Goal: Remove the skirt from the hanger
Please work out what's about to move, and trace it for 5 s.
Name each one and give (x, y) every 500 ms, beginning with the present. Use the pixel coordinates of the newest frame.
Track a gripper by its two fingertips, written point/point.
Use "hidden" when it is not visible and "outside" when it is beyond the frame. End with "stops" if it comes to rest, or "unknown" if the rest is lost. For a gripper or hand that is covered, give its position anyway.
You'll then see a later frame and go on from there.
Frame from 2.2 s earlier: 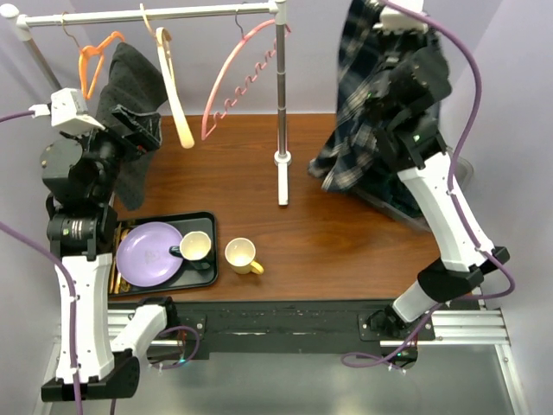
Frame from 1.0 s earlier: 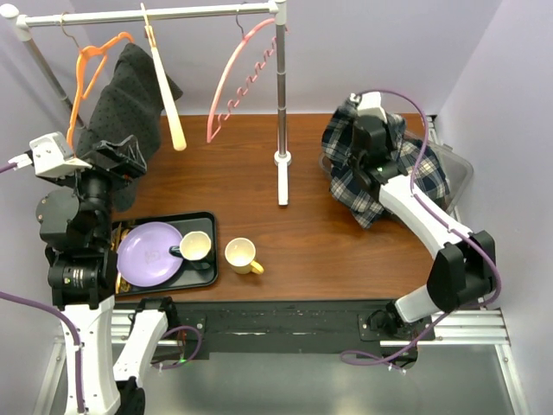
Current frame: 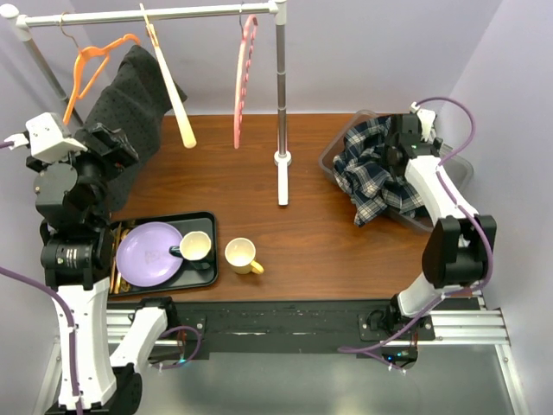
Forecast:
cream hanger: (171, 82) (165, 83) (163, 81) (160, 82) (155, 78) (157, 81) (160, 81) (161, 83) (167, 84) (171, 82) (161, 82)
pink hanger: (245, 78) (250, 78) (254, 77) stops
robot's left gripper: (81, 148)/(120, 130) (92, 152)/(131, 137) (91, 146)/(131, 133) (73, 143)/(116, 129) (56, 125)/(104, 115) (39, 101)/(88, 93) (32, 108)/(75, 99) (73, 108)/(91, 106) (64, 109)/(87, 106) (32, 92)/(67, 87) (53, 90)/(84, 90)
robot's right gripper: (395, 159)/(425, 167) (357, 172)/(389, 165) (368, 189)/(377, 183) (390, 164)/(394, 163) (383, 169)/(388, 169) (374, 150)/(405, 152) (367, 142)/(398, 145) (364, 141)/(395, 143) (360, 141)/(391, 142) (357, 142)/(389, 143) (355, 140)/(387, 140)

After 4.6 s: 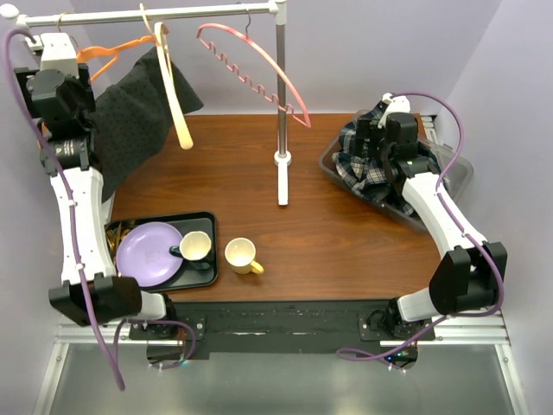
dark gray dotted skirt: (126, 123) (118, 126) (119, 126) (126, 125) (131, 124) (122, 134) (122, 128) (125, 127) (120, 127) (126, 121) (140, 114)
orange hanger: (90, 78) (85, 82) (86, 82) (91, 80) (98, 75) (90, 86) (88, 83) (93, 80) (89, 81) (94, 75) (108, 69)
cream hanger: (171, 82) (160, 82) (156, 82) (156, 82) (159, 81) (159, 83) (161, 84) (165, 83) (167, 84) (167, 81) (153, 75)
robot's left gripper: (34, 91)/(70, 88) (60, 91)/(89, 92) (35, 87)/(72, 89) (36, 96)/(74, 104) (66, 101)/(88, 107) (85, 94)/(85, 94) (82, 99)/(96, 101) (96, 99)/(96, 99) (65, 79)/(87, 81) (43, 86)/(80, 90) (63, 94)/(93, 100)
robot's right gripper: (357, 142)/(388, 143) (355, 140)/(387, 140) (351, 139)/(382, 138) (338, 127)/(370, 125) (332, 130)/(364, 126) (331, 128)/(364, 123) (332, 129)/(366, 124) (326, 133)/(359, 126) (319, 137)/(352, 129) (313, 134)/(345, 125) (315, 131)/(348, 121)

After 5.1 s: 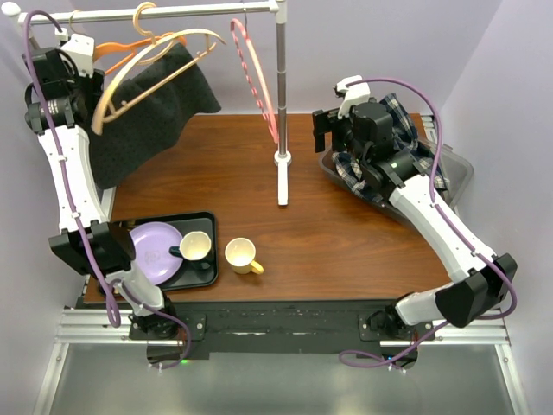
dark gray dotted skirt: (142, 113) (143, 99) (120, 97) (126, 96) (121, 114) (125, 140) (138, 135) (134, 137) (158, 169) (324, 315) (399, 338)
orange hanger: (110, 68) (100, 56) (94, 69) (90, 76) (83, 99) (92, 126) (99, 130) (99, 130) (104, 126) (84, 109) (93, 90)
cream hanger: (150, 74) (152, 74) (159, 84) (161, 82) (161, 84) (164, 84) (166, 84) (168, 82) stops
pink hanger: (255, 77) (251, 76) (251, 80) (251, 76) (247, 79) (247, 77) stops
robot's left gripper: (65, 94)/(93, 100) (92, 102)/(93, 102) (89, 104)/(90, 104) (89, 110)/(90, 110) (91, 125)/(92, 125) (102, 157)/(103, 156) (111, 160)/(112, 160) (110, 162)/(111, 162) (107, 157)/(107, 157) (88, 142)/(89, 141) (97, 121)/(97, 120)
robot's right gripper: (315, 131)/(348, 121) (312, 132)/(345, 122) (304, 135)/(337, 123) (285, 147)/(315, 134) (246, 182)/(271, 159) (174, 245)/(192, 212) (141, 241)/(159, 207) (150, 213)/(150, 213) (203, 227)/(203, 226) (326, 259)/(326, 259) (354, 233)/(354, 233)

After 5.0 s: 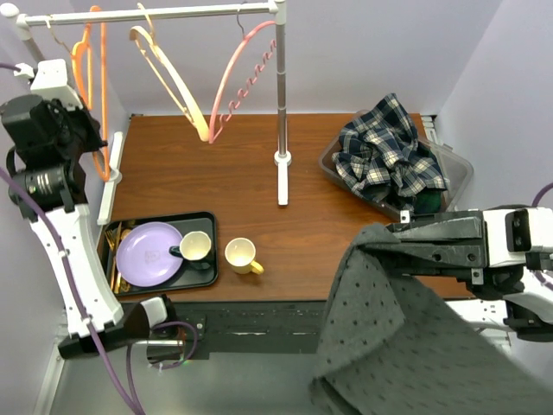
dark gray dotted skirt: (406, 346) (276, 197) (313, 315) (272, 217) (311, 165) (370, 139) (380, 129) (374, 150) (374, 161) (378, 166) (378, 166)
orange hanger: (92, 91) (105, 83) (110, 72) (110, 88) (110, 90) (110, 92) (110, 84) stops
cream hanger: (169, 80) (170, 79) (173, 80) (168, 83) (164, 82) (158, 81) stops
robot's left gripper: (95, 122)/(96, 122) (104, 112)/(105, 112) (109, 96)/(109, 96) (90, 112)/(127, 109) (86, 124)/(125, 117) (90, 148)/(129, 140) (88, 162)/(125, 149) (82, 165)/(118, 149) (91, 172)/(126, 157) (88, 174)/(124, 159) (88, 177)/(124, 162)
robot's right gripper: (354, 237)/(354, 237) (318, 210)/(318, 210) (298, 215)/(298, 215) (289, 167)/(289, 167) (343, 88)/(344, 88) (405, 32)/(405, 32) outside (414, 65)/(414, 65) (380, 147)/(380, 147) (385, 160)/(393, 161) (380, 144)/(411, 147)

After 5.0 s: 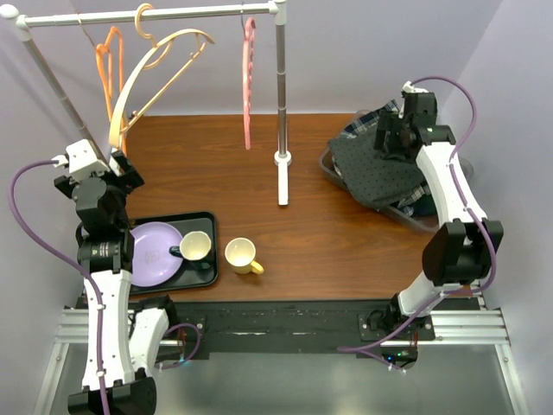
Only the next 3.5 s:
cream hanger: (155, 80) (155, 80) (156, 80) (158, 82) (159, 82) (161, 83) (164, 84) (168, 84)
robot's left gripper: (88, 178)/(124, 162) (91, 180)/(126, 164) (93, 179)/(128, 164) (94, 179)/(129, 165) (92, 179)/(128, 164) (93, 179)/(129, 164) (98, 179)/(133, 166) (122, 164)/(160, 162)
robot's right gripper: (380, 145)/(411, 148) (371, 172)/(381, 172) (369, 171)/(377, 171) (363, 172)/(374, 172) (370, 142)/(393, 142) (380, 137)/(400, 139) (375, 153)/(401, 157) (340, 146)/(372, 147)

